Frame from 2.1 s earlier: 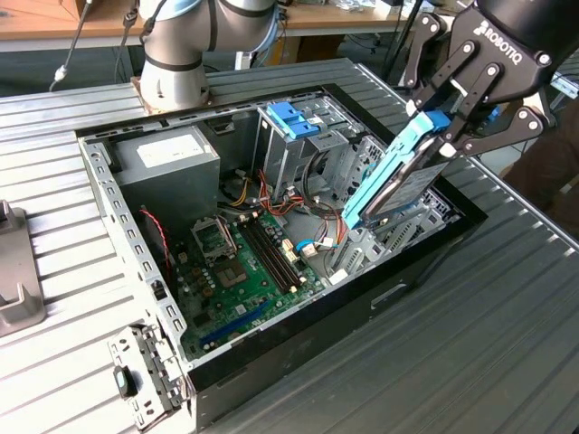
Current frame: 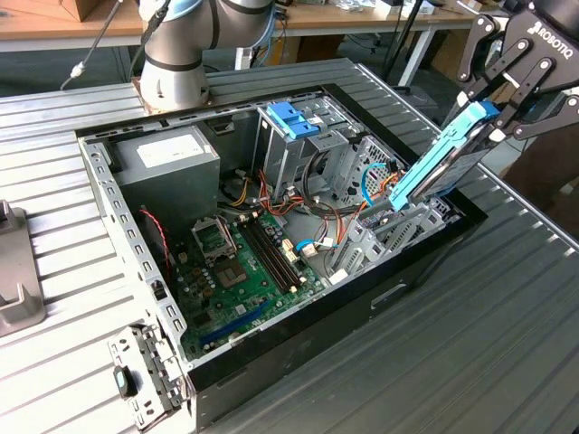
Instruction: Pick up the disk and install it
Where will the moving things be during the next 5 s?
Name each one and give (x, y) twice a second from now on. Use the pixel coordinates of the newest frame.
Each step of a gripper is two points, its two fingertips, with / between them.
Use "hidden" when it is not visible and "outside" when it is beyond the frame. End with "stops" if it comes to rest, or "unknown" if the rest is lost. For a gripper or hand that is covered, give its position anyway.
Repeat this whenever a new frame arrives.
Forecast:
hard disk in blue caddy: (462, 152) (468, 150) (474, 148) (477, 147) (479, 147) (479, 146) (479, 147) (475, 149) (468, 152) (458, 155) (452, 158)
gripper: (455, 127)/(472, 145) (464, 125)/(480, 142) (468, 123)/(484, 141) (473, 122)/(489, 139) (475, 121)/(491, 138) (475, 121)/(491, 138) (475, 122)/(491, 139) (470, 124)/(486, 142) (463, 127)/(479, 144) (452, 130)/(468, 149) (447, 132)/(464, 151)

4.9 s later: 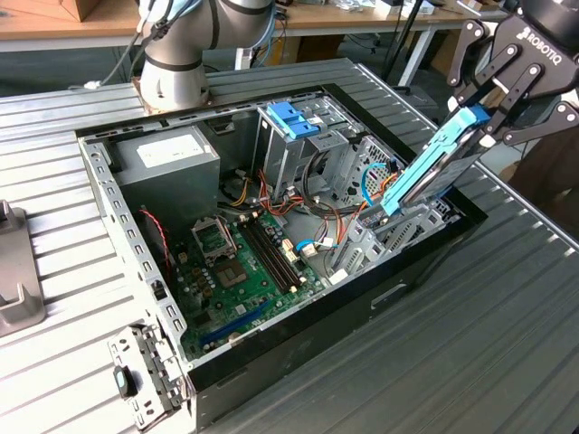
hard disk in blue caddy: (453, 157) (449, 159) (445, 161) (441, 163) (437, 165) (434, 165) (430, 167) (426, 171) (422, 175) (419, 179) (416, 184)
gripper: (448, 132)/(465, 150) (444, 134)/(461, 152) (440, 136)/(457, 154) (437, 139)/(454, 157) (434, 141)/(450, 159) (429, 141)/(446, 158) (425, 143)/(441, 160) (422, 147)/(438, 165) (419, 151)/(435, 169) (417, 156)/(432, 174) (414, 161)/(429, 179)

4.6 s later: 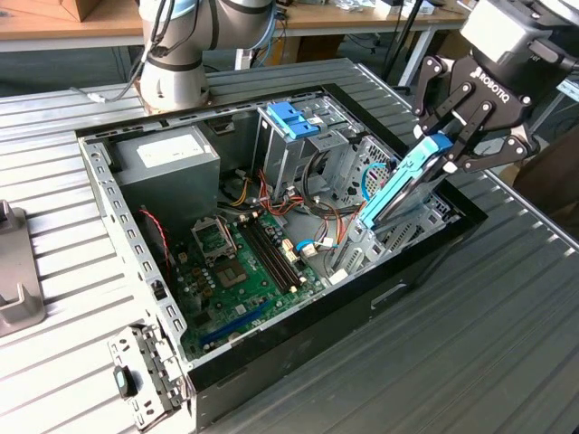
hard disk in blue caddy: (419, 180) (415, 185) (412, 189) (409, 191) (407, 193) (404, 197) (400, 202) (389, 214) (380, 226) (375, 231) (375, 232)
gripper: (416, 157)/(431, 174) (413, 162)/(428, 179) (411, 165)/(426, 182) (410, 168)/(424, 185) (409, 168)/(424, 185) (408, 165)/(427, 187) (408, 166)/(426, 188) (410, 161)/(429, 183) (415, 150)/(435, 173) (417, 143)/(437, 166) (421, 152)/(426, 159)

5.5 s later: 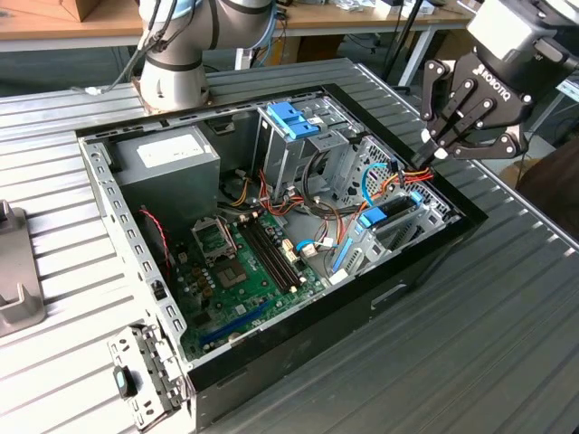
gripper: (422, 161)/(422, 161) (425, 163)/(425, 164) (427, 161)/(428, 161) (428, 157)/(428, 157) (427, 155)/(427, 155) (425, 156)/(425, 157) (424, 160)/(425, 160) (427, 160)/(427, 160) (429, 158)/(430, 158) (430, 158)/(430, 158) (424, 152)/(435, 166)

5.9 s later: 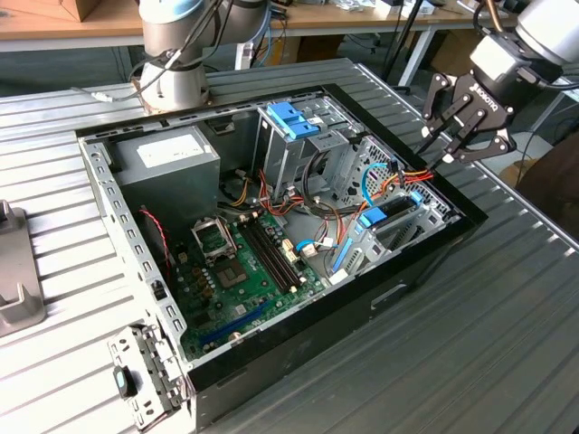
gripper: (421, 149)/(432, 163) (423, 150)/(434, 164) (425, 149)/(437, 163) (428, 149)/(439, 162) (430, 149)/(441, 162) (430, 149)/(442, 163) (431, 152)/(443, 166) (433, 156)/(444, 169) (432, 158)/(444, 171) stops

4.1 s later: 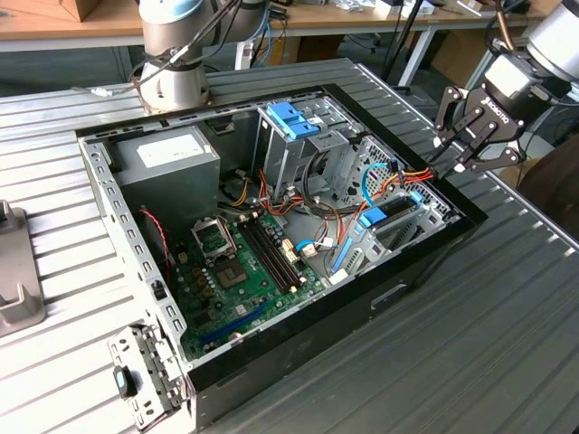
red and yellow power cable: (398, 182) (397, 182) (396, 183) (395, 184) (394, 184) (393, 184) (392, 185) (390, 186) (388, 187) stops
gripper: (432, 158)/(443, 172) (431, 160)/(442, 173) (429, 161)/(441, 174) (428, 162)/(439, 176) (427, 164)/(438, 177) (425, 165)/(437, 179) (424, 166)/(435, 180) (421, 168)/(432, 182) (417, 170)/(429, 184) (415, 172)/(427, 186) (412, 174)/(424, 188)

